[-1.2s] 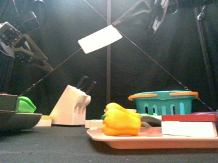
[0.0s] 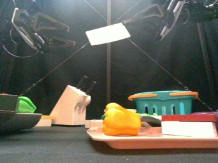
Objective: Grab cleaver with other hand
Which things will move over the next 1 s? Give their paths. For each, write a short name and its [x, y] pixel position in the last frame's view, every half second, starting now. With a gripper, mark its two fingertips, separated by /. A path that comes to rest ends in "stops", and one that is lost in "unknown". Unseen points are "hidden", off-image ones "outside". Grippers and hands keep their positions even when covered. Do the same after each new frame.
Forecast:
left gripper: [69, 29]/[75, 44] [82, 25]/[86, 41] [94, 34]/[93, 39]

